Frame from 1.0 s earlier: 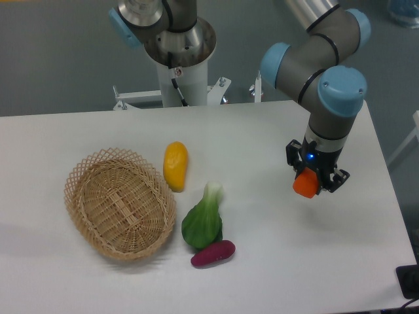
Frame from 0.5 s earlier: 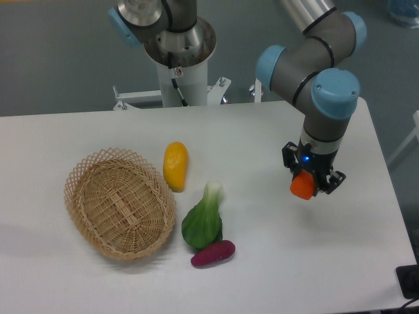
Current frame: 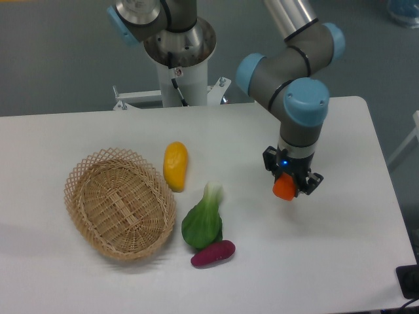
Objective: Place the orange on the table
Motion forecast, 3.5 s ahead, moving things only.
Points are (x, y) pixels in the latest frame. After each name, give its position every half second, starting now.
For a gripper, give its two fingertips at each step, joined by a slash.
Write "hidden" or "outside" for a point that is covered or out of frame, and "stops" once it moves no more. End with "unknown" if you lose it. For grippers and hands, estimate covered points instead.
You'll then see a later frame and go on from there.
orange: (285, 187) (267, 193) (260, 196) (262, 198) stops
gripper: (294, 192)/(281, 184) (276, 195)/(263, 188) (265, 204)/(251, 196) (275, 210)/(245, 195) (306, 206)/(273, 193) (327, 200)/(292, 185) (330, 195)/(295, 180) (336, 186)/(301, 169)

